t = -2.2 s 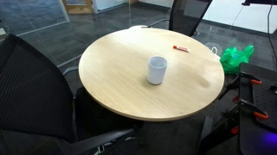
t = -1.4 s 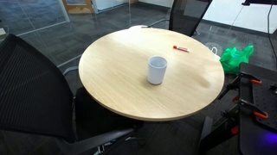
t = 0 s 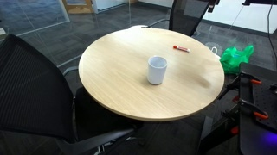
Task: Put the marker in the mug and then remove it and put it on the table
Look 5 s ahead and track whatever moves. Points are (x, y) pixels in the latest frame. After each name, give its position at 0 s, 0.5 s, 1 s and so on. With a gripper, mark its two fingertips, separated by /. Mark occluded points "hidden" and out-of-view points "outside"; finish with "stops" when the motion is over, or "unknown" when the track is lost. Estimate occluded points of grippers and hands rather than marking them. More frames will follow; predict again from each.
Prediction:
red and white marker: (181, 49) (181, 49) (181, 49) (181, 49) (181, 49) (181, 49) (181, 49) (181, 49) (182, 48) (180, 46) (175, 40)
gripper: (215, 4)/(210, 11) (209, 13)/(204, 20) (208, 16)/(203, 24) (200, 30)/(196, 37) (194, 36)/(192, 43) (189, 39)/(187, 46) (185, 41)/(183, 48) (183, 43)/(181, 49) (181, 46)/(181, 48) (181, 46)/(180, 47) (174, 40)/(174, 41)

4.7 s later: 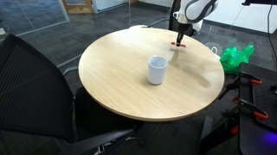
red and white marker: (180, 45) (172, 38) (166, 35) (160, 35) (151, 34) (145, 33) (142, 31) (141, 30) (144, 32) (150, 33) (156, 37)
gripper: (178, 44)/(178, 46) (170, 36)/(170, 38) (162, 34)/(162, 35) (158, 35)/(158, 37) (147, 35)/(148, 36) (142, 33)/(143, 34) (137, 32)/(139, 33) (139, 31)/(142, 32) (141, 32)/(144, 33) (145, 35)/(150, 36) (156, 36)/(161, 37)

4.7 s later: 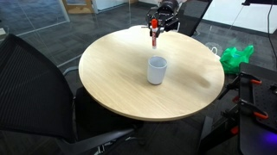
red and white marker: (154, 34) (158, 40) (161, 46) (161, 55) (160, 63) (155, 71) stops
gripper: (151, 35)/(156, 36) (158, 39)/(162, 40) (159, 48)/(163, 48) (160, 53)/(164, 53) (156, 55)/(165, 56) (151, 51)/(170, 54) (148, 44)/(169, 49) (149, 30)/(171, 36) (148, 24)/(168, 33) (153, 34)/(172, 41) (157, 40)/(174, 46)

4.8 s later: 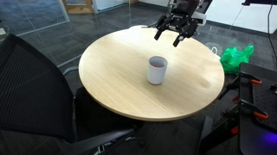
gripper: (156, 39)/(174, 46) (157, 41)/(175, 48) (159, 44)/(177, 51) (159, 49)/(174, 55) (157, 53)/(168, 58) (154, 57)/(164, 61) (152, 58)/(162, 62) (152, 61)/(160, 64) (153, 62)/(161, 66) (153, 65)/(161, 68) (155, 67)/(158, 68)

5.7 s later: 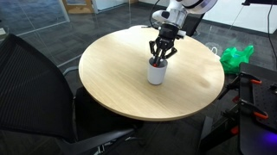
red and white marker: (156, 71) (153, 63) (155, 50) (159, 34) (165, 31) (172, 35) (179, 39) (183, 42) (185, 45) (183, 50) (181, 54)
gripper: (155, 65)/(158, 66) (152, 55)/(155, 57) (154, 44)/(157, 46) (160, 25)/(163, 27) (170, 10)/(172, 13) (177, 16)/(179, 18) (180, 29)/(181, 31) (184, 38)/(184, 39) (183, 38)/(184, 39) (178, 43)/(179, 45) (175, 48)/(175, 50)

